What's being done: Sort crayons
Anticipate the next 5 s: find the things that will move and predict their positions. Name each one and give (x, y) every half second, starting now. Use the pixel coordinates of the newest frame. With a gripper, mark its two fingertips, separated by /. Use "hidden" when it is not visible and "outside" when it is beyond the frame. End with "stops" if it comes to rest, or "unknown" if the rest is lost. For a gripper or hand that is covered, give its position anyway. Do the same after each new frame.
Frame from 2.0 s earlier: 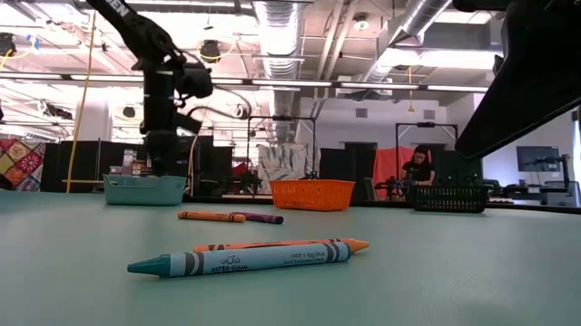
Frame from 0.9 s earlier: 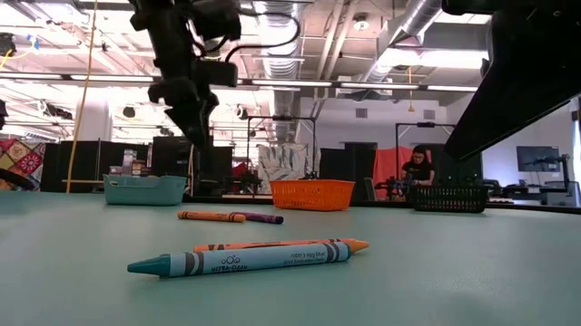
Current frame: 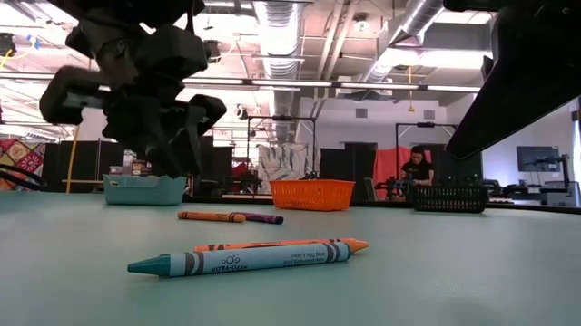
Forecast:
light orange crayon: (212, 216) (212, 216) (218, 217) (221, 202) (249, 99) hidden hidden hidden hidden (311, 38) (308, 89)
purple crayon: (256, 217) (256, 217) (266, 217) stops
bright orange crayon: (281, 248) (281, 248) (303, 248) stops
teal blue crayon: (241, 260) (241, 260) (267, 260) (272, 260) stops
robot's left gripper: (197, 172)/(180, 174) (209, 217)/(196, 219) (201, 229)/(198, 230) (202, 217)/(202, 217) (261, 113)/(261, 113) outside outside outside outside outside (150, 96)/(150, 96)
robot's right gripper: (452, 152)/(451, 155) (444, 153)/(444, 155) (443, 152)/(443, 154) (443, 152)/(443, 154) (389, 101)/(388, 102) outside outside outside outside (283, 50)/(283, 50) (274, 139)/(274, 139)

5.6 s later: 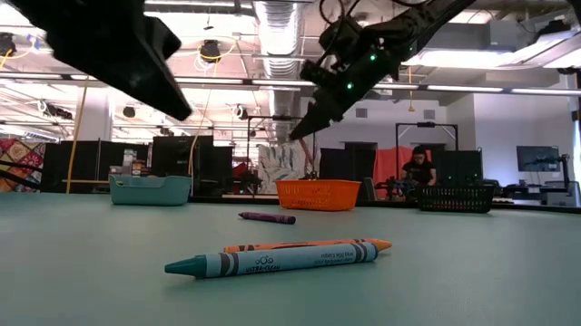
light orange crayon: (306, 150) (324, 168) hidden hidden hidden hidden hidden hidden hidden hidden hidden
purple crayon: (268, 217) (268, 217) (268, 217) (268, 217) (268, 217) (268, 217) (268, 217) (270, 217) (278, 211) (292, 195) (306, 178)
robot's left gripper: (186, 113)/(186, 113) (230, 143)/(230, 143) (233, 190)/(227, 195) (247, 185)/(239, 192) (253, 190)/(244, 194) (263, 184)/(252, 186) (267, 210)/(256, 215) (265, 232)/(254, 235) (248, 245)/(247, 245) (262, 236)/(262, 236) (286, 211)/(286, 211)
robot's right gripper: (292, 139)/(292, 139) (310, 154)/(310, 154) (312, 158)/(315, 158) (313, 141)/(317, 143) (355, 110)/(355, 117) (436, 76)/(423, 91) (523, 39)/(496, 60) outside/(544, 21) outside/(529, 11) outside/(519, 10) outside

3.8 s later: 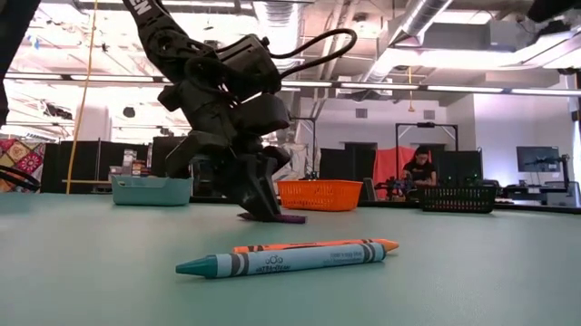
purple crayon: (272, 217) (287, 201) (301, 185) (315, 168) (348, 122) (381, 76) (402, 29) (403, 0) hidden hidden hidden
robot's left gripper: (256, 242)/(249, 243) (249, 245)/(249, 245) (274, 224)/(274, 224) (312, 179)/(312, 179) (346, 131)/(346, 131) (358, 112)/(358, 112) (415, 24)/(415, 24) outside outside outside outside
robot's right gripper: outside/(542, 12) outside/(520, 10) outside/(516, 5) (579, 10)/(544, 35) outside/(567, 49) outside outside outside outside/(574, 19) outside/(570, 8) outside/(558, 11)

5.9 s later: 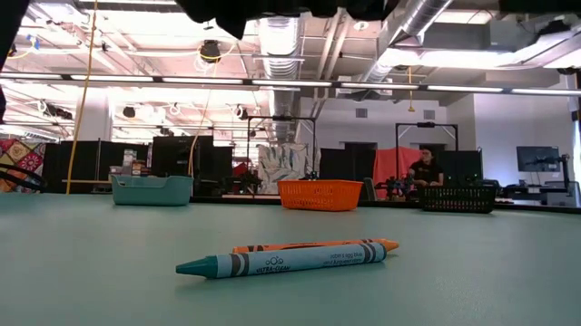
robot's right gripper: outside/(501, 6) outside outside outside outside outside outside outside outside outside outside

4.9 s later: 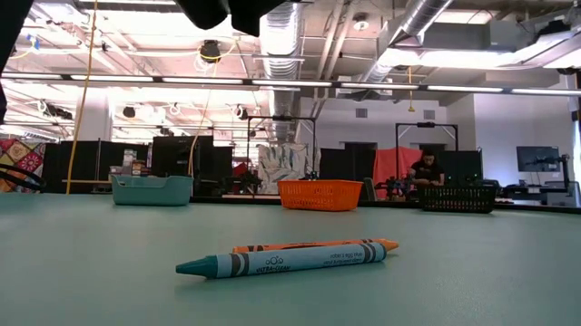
purple crayon: hidden hidden hidden (434, 127) (439, 142) (450, 171) hidden hidden hidden hidden hidden
robot's left gripper: outside outside (384, 82)/(370, 67) (326, 130)/(303, 125) (299, 185)/(270, 192) (286, 185)/(254, 190) (280, 180)/(251, 182) (274, 169)/(247, 165) (247, 171)/(210, 160) (227, 165)/(192, 151) (229, 170)/(199, 160)
robot's right gripper: outside outside outside (406, 87)/(406, 87) (424, 135)/(424, 135) (436, 165)/(436, 165) (432, 181)/(435, 179) (403, 140)/(406, 142) (447, 76)/(429, 92) (449, 97)/(416, 107) (382, 206)/(358, 201)

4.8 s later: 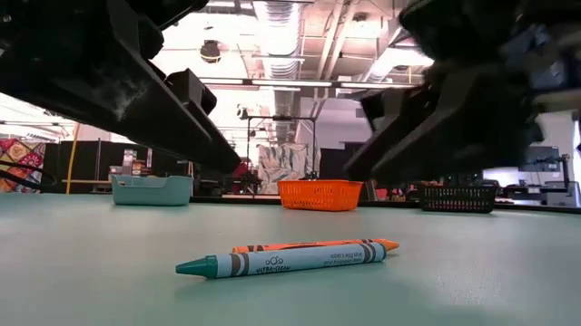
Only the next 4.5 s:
bright orange crayon: (315, 248) (315, 248) (321, 245) (328, 241) (321, 195) (305, 121) (314, 130) hidden hidden hidden
robot's left gripper: (232, 164)/(202, 152) (223, 197)/(194, 193) (226, 201)/(199, 195) (221, 206)/(193, 201) (222, 204)/(196, 198) (225, 203)/(205, 195) (241, 185)/(233, 167) (232, 170)/(218, 139) (223, 34)/outside (247, 149)/(240, 121)
robot's right gripper: (379, 174)/(355, 171) (398, 210)/(370, 206) (368, 269)/(344, 258) (365, 274)/(363, 273) (341, 137)/(341, 137) (331, 121)/(331, 121) (320, 146)/(320, 146) (319, 171)/(321, 170) (324, 150)/(330, 151) (333, 105)/(333, 108)

